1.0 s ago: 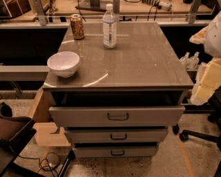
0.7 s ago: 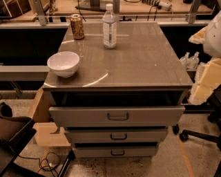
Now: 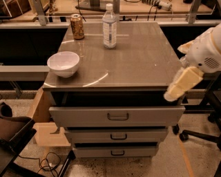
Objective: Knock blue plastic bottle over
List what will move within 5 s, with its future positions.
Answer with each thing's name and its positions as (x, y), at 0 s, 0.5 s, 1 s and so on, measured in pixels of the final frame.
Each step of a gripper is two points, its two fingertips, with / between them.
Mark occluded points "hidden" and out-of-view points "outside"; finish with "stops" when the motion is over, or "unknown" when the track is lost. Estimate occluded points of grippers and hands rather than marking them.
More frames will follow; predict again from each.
robot gripper: (168, 98)/(171, 88) (147, 81)/(151, 73) (138, 69)/(143, 62) (136, 60)/(140, 53) (128, 54)/(133, 48) (116, 39)/(121, 35) (103, 25)/(108, 22) (100, 23)/(105, 20) (102, 24)/(105, 20) (99, 24)/(103, 20) (96, 22)/(101, 19)

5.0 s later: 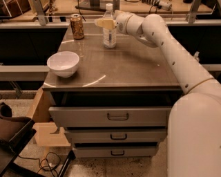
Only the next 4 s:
clear plastic bottle with blue label: (110, 28) (110, 27) (110, 26) (111, 24) (115, 21) (118, 24) (116, 30) (107, 39) (101, 45)
robot gripper: (96, 22)/(101, 19) (97, 21)/(102, 18) (98, 20)/(103, 17) (100, 18)/(104, 15) (102, 18)/(107, 15) (103, 22)/(107, 18) (102, 30)/(105, 26) (93, 40)/(96, 35) (86, 48)/(88, 43)

